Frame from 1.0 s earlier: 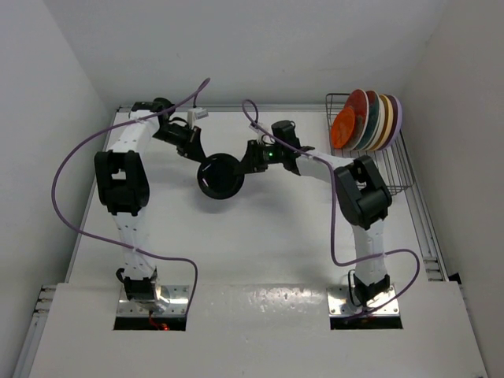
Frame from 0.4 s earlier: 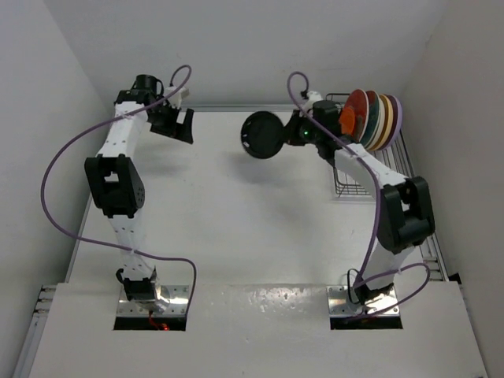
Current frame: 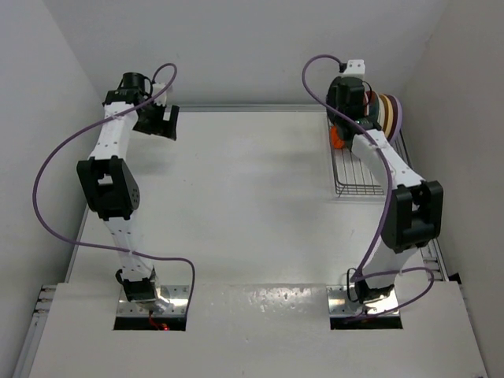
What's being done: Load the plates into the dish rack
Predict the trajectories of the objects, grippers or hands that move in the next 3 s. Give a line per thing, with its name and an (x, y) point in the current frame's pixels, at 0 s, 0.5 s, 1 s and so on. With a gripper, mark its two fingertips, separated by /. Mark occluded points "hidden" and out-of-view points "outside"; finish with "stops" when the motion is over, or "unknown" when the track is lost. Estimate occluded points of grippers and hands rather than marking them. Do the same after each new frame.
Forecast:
black plate: (336, 102) (335, 123) stops
robot's left gripper: (152, 133)/(175, 138) (151, 136)/(174, 141) (150, 137)/(174, 142) (150, 138)/(173, 143) (147, 147)/(172, 154) (141, 193)/(166, 201) (141, 199)/(167, 207)
robot's right gripper: (351, 102)/(351, 102) (352, 116)/(352, 116) (343, 126)/(348, 125) (341, 106)/(371, 107) (351, 178)/(375, 192) (339, 211)/(361, 226) (336, 222)/(357, 236)

